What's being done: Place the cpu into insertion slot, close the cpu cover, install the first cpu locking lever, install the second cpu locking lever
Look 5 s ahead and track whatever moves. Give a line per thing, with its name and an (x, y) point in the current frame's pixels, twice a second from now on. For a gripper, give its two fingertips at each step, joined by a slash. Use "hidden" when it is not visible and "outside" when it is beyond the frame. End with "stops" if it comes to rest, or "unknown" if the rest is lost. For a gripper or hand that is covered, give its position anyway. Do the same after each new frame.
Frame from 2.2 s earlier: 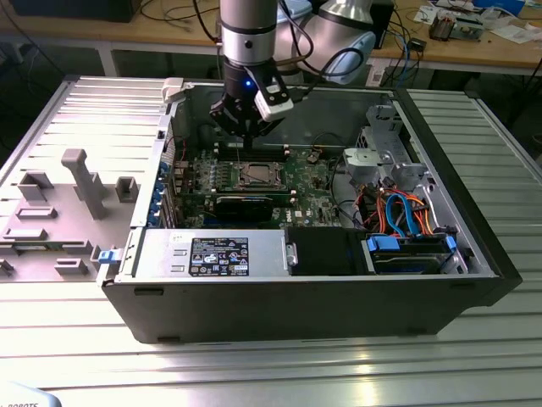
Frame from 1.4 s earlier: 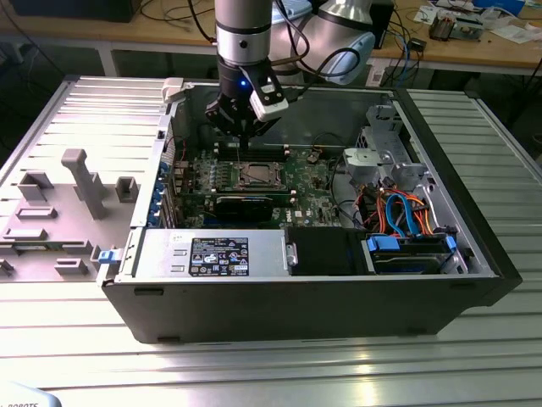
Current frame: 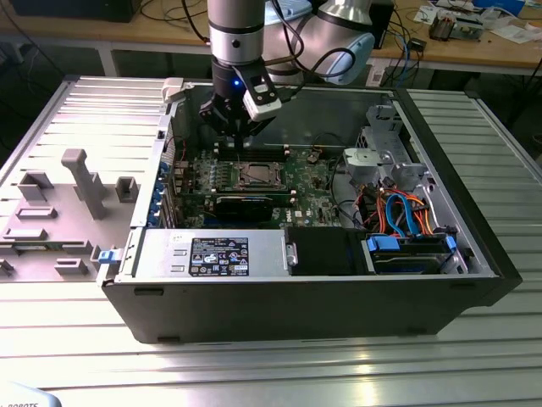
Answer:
gripper: (238, 151)/(238, 151) (237, 151)/(237, 151) (237, 151)/(237, 151) (236, 151)/(235, 151) (232, 151)/(232, 151) (230, 150)/(229, 150) (230, 146)/(229, 146) stops

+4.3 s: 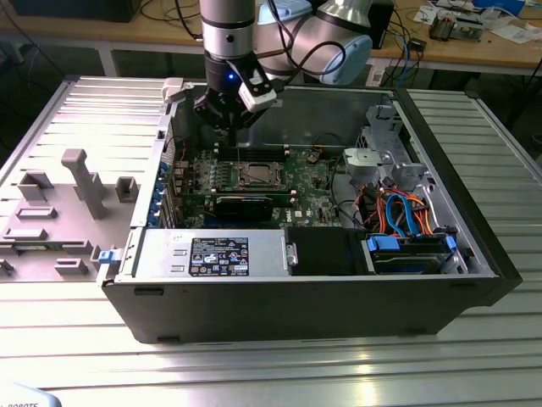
thin metal CPU locking lever: (238, 151) (238, 151) (239, 151) (239, 150) (240, 150) (247, 152) (256, 153) stops
gripper: (232, 144)/(232, 144) (232, 144)/(232, 144) (233, 144)/(232, 144) (233, 144)/(232, 144) (236, 144)/(236, 144) (238, 144)/(237, 144) (238, 144)/(238, 144) (238, 144)/(238, 144) (244, 145)/(244, 145) (247, 145)/(247, 145) (249, 146)/(249, 146)

